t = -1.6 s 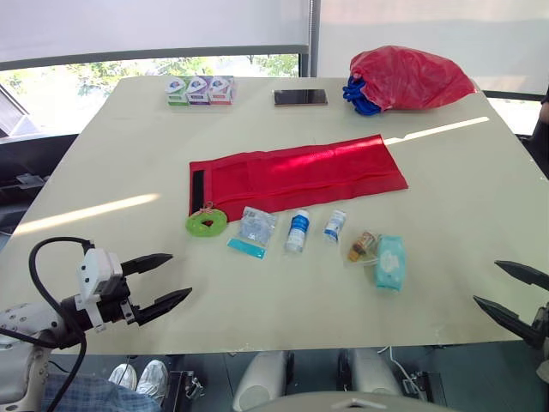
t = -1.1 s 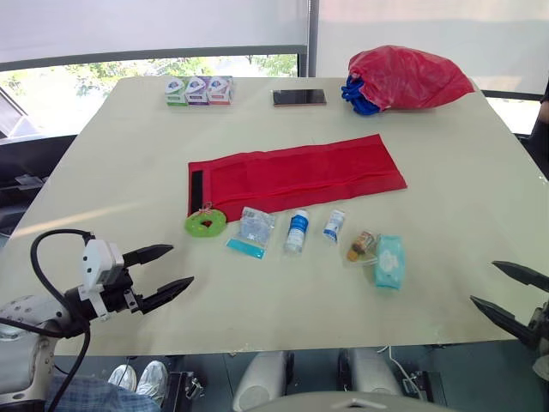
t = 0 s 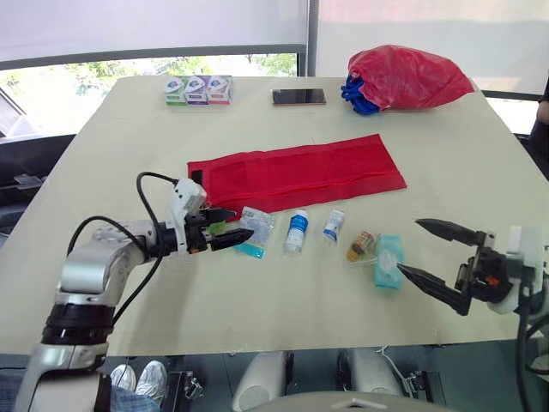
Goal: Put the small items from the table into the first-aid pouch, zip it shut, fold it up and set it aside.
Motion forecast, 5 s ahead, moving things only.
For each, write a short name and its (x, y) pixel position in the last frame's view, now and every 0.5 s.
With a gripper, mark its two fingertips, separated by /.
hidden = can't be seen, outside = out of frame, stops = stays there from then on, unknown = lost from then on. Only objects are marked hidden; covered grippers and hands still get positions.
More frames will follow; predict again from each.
clear packet with teal strip: (253, 232) (257, 235) (261, 237) (283, 217) (317, 182) (330, 172) (331, 180) (331, 188) (341, 194) (353, 199) (354, 204)
left gripper: (237, 213)/(255, 232) (242, 223)/(253, 235) (247, 234)/(251, 238) (267, 220)/(269, 222) (297, 190)/(299, 194) (307, 182)/(310, 186) (304, 188)/(307, 192) (301, 194)/(305, 197) (271, 199)/(275, 202) (234, 204)/(237, 206) (225, 198)/(229, 199)
right gripper: (414, 221)/(396, 264) (406, 214)/(385, 256) (397, 207)/(373, 248) (376, 192)/(351, 223) (348, 171)/(320, 187) (335, 168)/(312, 176) (334, 175)/(320, 181) (332, 183)/(327, 186) (341, 189)/(338, 191) (353, 194)/(351, 196) (353, 198)/(352, 200)

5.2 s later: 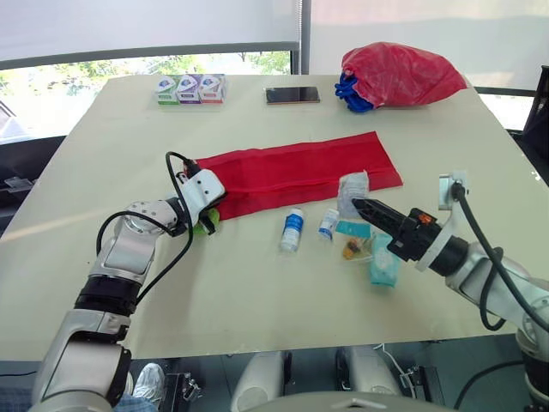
red first-aid pouch: (292, 175) (329, 174) (333, 172) (332, 171) (327, 171) (325, 173) stops
green ring: (201, 221) (253, 230) (255, 228) (256, 230) (257, 235) (256, 237) (254, 239) (255, 240) (257, 241) stops
clear packet with teal strip: (353, 205) (317, 201) (297, 209) (288, 214) (285, 217) (285, 216) (286, 216) (287, 216) (290, 216) (284, 219) (283, 218)
large blue-and-white bandage roll: (292, 231) (303, 235) (306, 236) (305, 238) stops
left gripper: (225, 193)/(228, 195) (273, 197)/(275, 200) (275, 191)/(278, 194) (278, 192)/(281, 195) (282, 198)/(285, 201) (278, 202)/(280, 204) (273, 205)/(275, 207) (273, 207)/(275, 210) (275, 209)/(278, 211) stops
right gripper: (353, 199)/(351, 202) (318, 193)/(316, 196) (298, 201)/(295, 203) (287, 205)/(285, 207) (283, 207)/(280, 209) (285, 207)/(282, 210) (286, 207)/(284, 210) (288, 207)/(286, 211) (290, 209)/(288, 211) (284, 213)/(282, 215) (285, 210)/(283, 213)

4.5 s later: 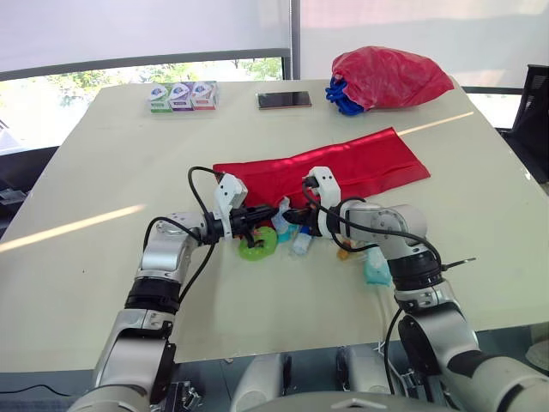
red first-aid pouch: (323, 176) (326, 177) (329, 178) stops
clear packet with teal strip: (284, 219) (283, 218) (282, 217) (281, 216) (284, 218) (284, 218) (280, 215) (275, 210) (275, 205) (274, 202) (272, 198)
large blue-and-white bandage roll: (304, 237) (302, 238) (300, 240) (298, 241) (301, 247) (303, 250) (301, 249) (298, 245) (306, 245) (302, 244) (303, 241)

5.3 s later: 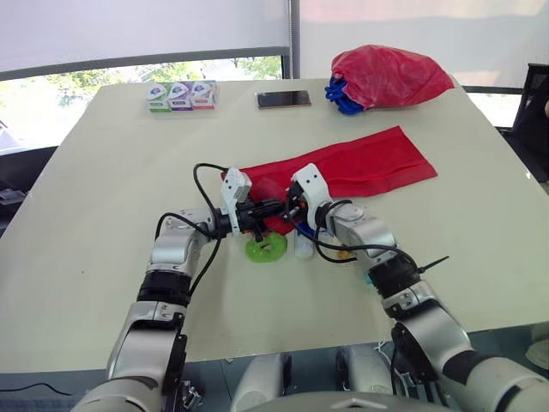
red first-aid pouch: (330, 177) (327, 176) (324, 175) (323, 175) (324, 175) (325, 175) (323, 176) (315, 179) (307, 182) (303, 185) (303, 187)
green ring: (266, 247) (254, 238) (243, 229) (237, 224) (239, 223) (241, 222) (240, 222) (232, 224) (224, 227) (220, 229) (219, 230)
clear packet with teal strip: (271, 196) (264, 189) (258, 182) (254, 178) (255, 176) (256, 174) (252, 173) (242, 175) (232, 177) (228, 179) (226, 180)
large blue-and-white bandage roll: (304, 239) (307, 241) (310, 243) (312, 244) stops
small blue-and-white bandage roll: (326, 230) (328, 227) (329, 224) (331, 222) (333, 222) (335, 222) (336, 222) (335, 222) (334, 223) (334, 225) (335, 228)
left gripper: (284, 203)/(287, 205) (276, 198)/(279, 200) (269, 193)/(271, 195) (271, 190)/(274, 191) (289, 188)/(292, 189) (307, 186)/(309, 187) (312, 186)/(314, 188) (298, 188)/(300, 191) (284, 191)/(286, 194) (277, 194)/(280, 197) (277, 196)/(279, 199)
right gripper: (283, 202)/(282, 206) (326, 201)/(324, 205) (369, 201)/(366, 205) (401, 200)/(394, 206) (418, 197)/(400, 211) (435, 194)/(406, 217) (442, 193)/(406, 221) (434, 196)/(399, 223) (425, 199)/(392, 226) (433, 205)/(403, 236) (450, 213)/(426, 251)

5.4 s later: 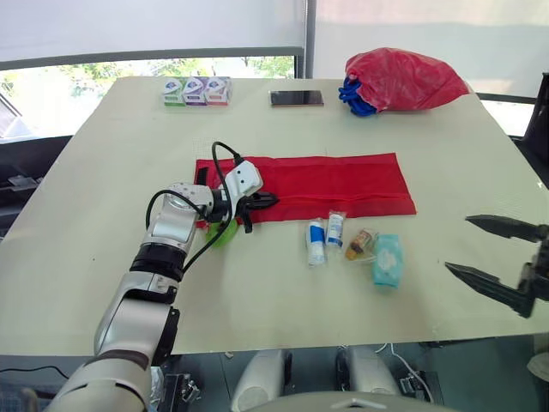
green ring: (219, 232) (219, 232) (219, 232) (217, 232) (215, 233) (216, 232) (222, 238) (231, 249) (235, 252) stops
large blue-and-white bandage roll: (317, 243) (317, 243) (317, 243) (314, 242) (308, 238) (317, 211) (318, 202) (315, 203) (304, 196) (301, 188) (301, 186)
small blue-and-white bandage roll: (335, 230) (336, 230) (336, 230) (334, 230) (322, 225) (325, 228) (328, 230) (332, 233) stops
left gripper: (276, 197)/(279, 200) (280, 197)/(283, 200) (284, 197)/(287, 201) (288, 196)/(290, 199) (288, 196)/(291, 198) (289, 193)/(292, 196) (296, 195)/(298, 197) (305, 198)/(308, 201) (309, 199)/(312, 202) stops
right gripper: (464, 219)/(444, 263) (408, 223)/(387, 262) (351, 227)/(329, 260) (325, 234)/(304, 261) (319, 246)/(311, 253) (326, 223)/(320, 229) (325, 212)/(321, 217) (320, 210)/(316, 215) (310, 206)/(307, 209) (309, 200)/(306, 204) (322, 196)/(315, 205)

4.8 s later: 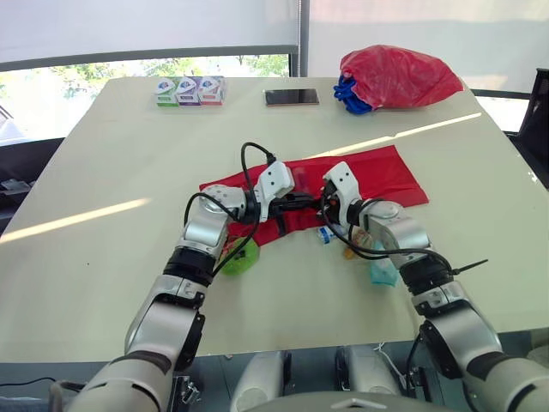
green ring: (238, 255) (232, 252) (226, 248) (224, 248) (224, 248) (228, 246) stops
small blue-and-white bandage roll: (332, 232) (334, 231) (336, 231) (336, 231) (336, 231) (337, 230) (336, 230) (335, 228) (334, 227) (334, 227) (332, 212)
left gripper: (313, 198)/(316, 202) (306, 195)/(309, 199) (299, 192)/(302, 196) (298, 195)/(301, 197) (298, 195)/(301, 197) (304, 193)/(306, 195) (306, 192)/(309, 194) stops
right gripper: (311, 199)/(308, 204) (337, 191)/(326, 206) (363, 182)/(344, 208) (485, 195)/(474, 245) (458, 202)/(449, 248) (383, 198)/(380, 238) (343, 199)/(343, 230) (345, 205)/(344, 223) (347, 211)/(345, 216) (344, 208)/(344, 230) (344, 204)/(342, 219)

